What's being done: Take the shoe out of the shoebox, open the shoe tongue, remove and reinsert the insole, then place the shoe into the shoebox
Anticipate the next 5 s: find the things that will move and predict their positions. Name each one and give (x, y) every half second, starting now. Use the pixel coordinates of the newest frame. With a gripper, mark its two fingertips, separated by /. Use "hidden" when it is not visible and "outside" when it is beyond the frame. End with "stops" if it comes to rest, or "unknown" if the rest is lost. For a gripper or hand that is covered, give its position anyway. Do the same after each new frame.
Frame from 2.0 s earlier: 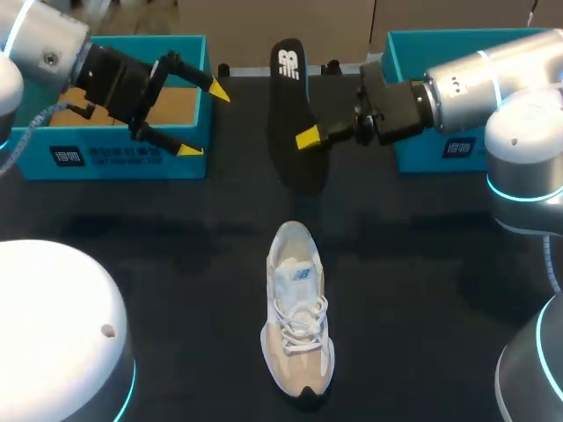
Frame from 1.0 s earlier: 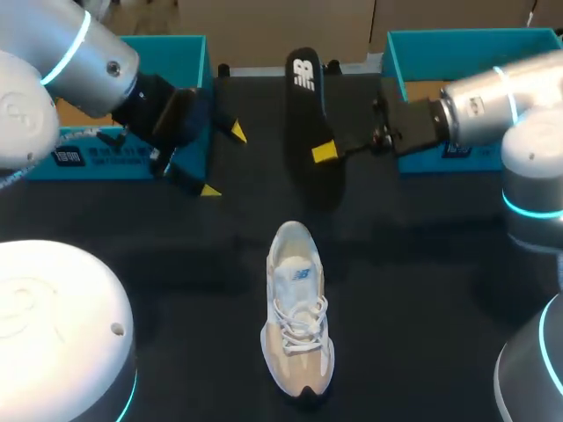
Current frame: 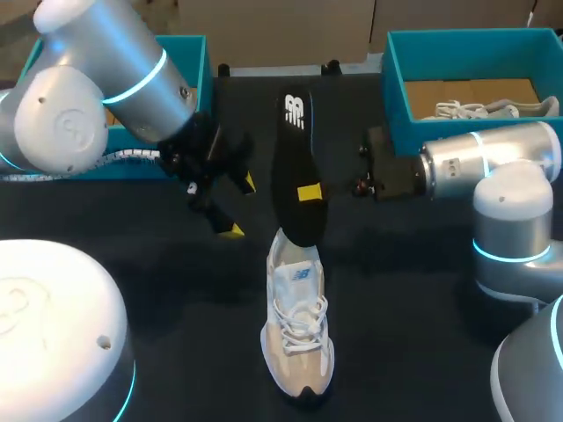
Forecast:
black insole: (298, 171) (292, 170) (296, 179) (294, 182) (291, 183) (290, 184) (293, 191) (292, 194) (291, 197) (295, 199) (298, 206)
robot's left gripper: (249, 194)/(239, 233) (249, 205)/(239, 243) (247, 221)/(236, 259) (253, 234)/(244, 273) (255, 241)/(246, 280) (259, 245)/(252, 284) stops
robot's right gripper: (299, 196)/(299, 196) (294, 195)/(294, 195) (297, 208)/(297, 207) (293, 209)/(293, 209) (293, 215)/(293, 215) (287, 213)/(287, 213) (289, 221)/(289, 220) (292, 222)/(292, 221) (287, 225)/(287, 224) (292, 225)/(293, 224) (297, 232)/(297, 231)

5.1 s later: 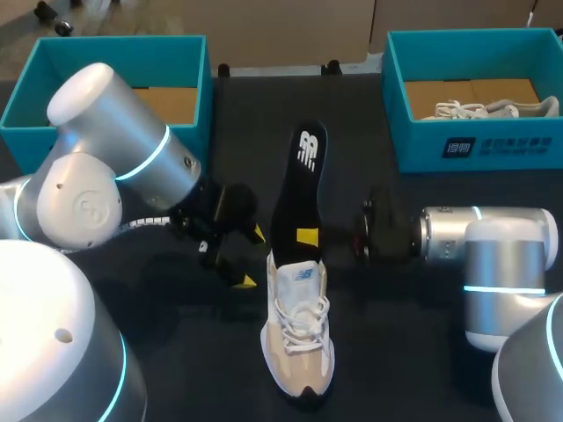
black insole: (298, 208) (299, 226) (302, 236) (293, 232) (293, 232) (292, 232) (293, 232) (294, 240) (297, 257) (298, 266) (296, 266)
robot's right gripper: (297, 235)/(297, 234) (298, 255)/(298, 254) (298, 266)/(298, 265) (293, 261)/(294, 257) (292, 255)/(292, 250) (286, 254)/(287, 247) (280, 244)/(280, 238) (279, 233)/(279, 232) (285, 259)/(285, 259) (283, 268)/(283, 264) (275, 249)/(276, 245)

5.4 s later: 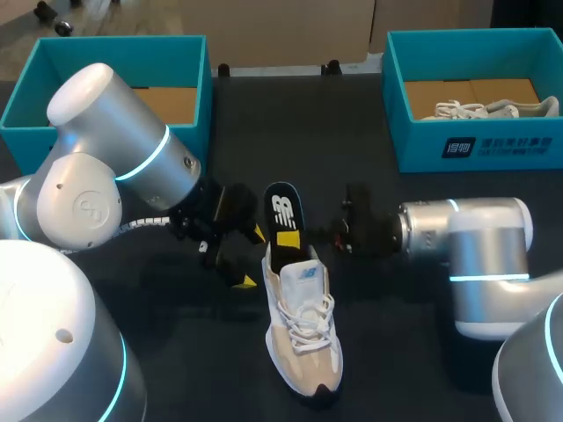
black insole: (294, 266) (296, 282) (296, 294) (298, 298) (300, 303) (300, 306) (301, 310) (302, 316) stops
robot's right gripper: (277, 240)/(277, 239) (279, 255)/(279, 254) (277, 267)/(278, 267) (276, 255)/(277, 251) (282, 256)/(282, 255) (280, 269)/(281, 268) (276, 256)/(279, 253) (283, 265)/(283, 265) (277, 266)/(281, 263) (279, 258)/(280, 258) (278, 267)/(280, 265)

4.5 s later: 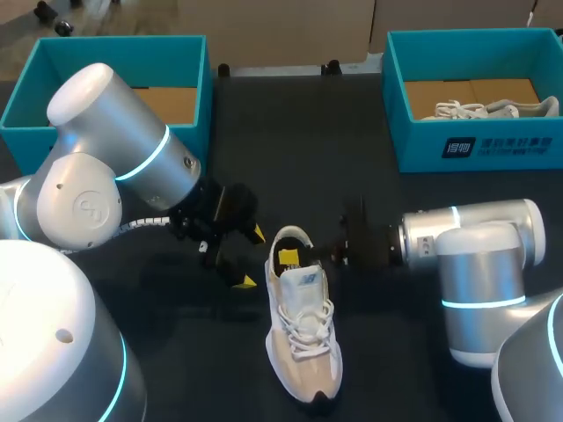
robot's left gripper: (259, 245)/(252, 284) (259, 245)/(252, 284) (253, 243)/(245, 282) (244, 239)/(232, 278) (211, 223)/(197, 262) (188, 209)/(168, 244) (183, 196)/(161, 229) (182, 191)/(156, 224) (155, 158)/(117, 183) (154, 151)/(115, 176) (147, 139)/(108, 163)
robot's right gripper: (279, 258)/(280, 258) (278, 267)/(280, 265) (276, 258)/(284, 252) (288, 247)/(297, 240) (311, 227)/(321, 223) (327, 209)/(339, 210) (337, 209)/(338, 209) (334, 203)/(334, 203) (302, 228)/(302, 228) (291, 230)/(291, 230) (289, 249)/(289, 249)

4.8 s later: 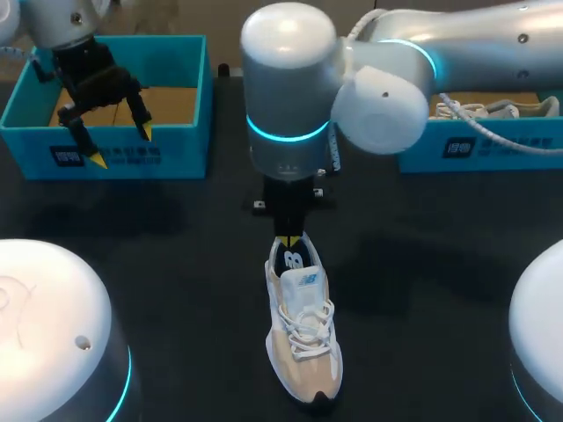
robot's right gripper: (288, 243)/(288, 243) (283, 257)/(283, 257) (290, 263)/(290, 263) (306, 265)/(306, 265) (313, 268)/(313, 268) (309, 276)/(309, 276) (310, 269)/(310, 269) (319, 269)/(319, 269) (311, 273)/(311, 273) stops

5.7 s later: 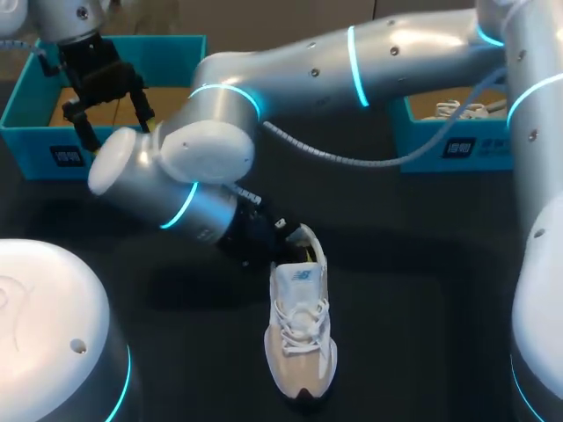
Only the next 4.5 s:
robot's right gripper: (312, 269)/(312, 269) (316, 270)/(316, 270) (322, 267)/(322, 267) (325, 269)/(325, 269) (319, 272)/(319, 272) (320, 270)/(320, 270) (315, 267)/(315, 267) (319, 267)/(319, 267) (317, 265)/(317, 265) (312, 275)/(312, 275)

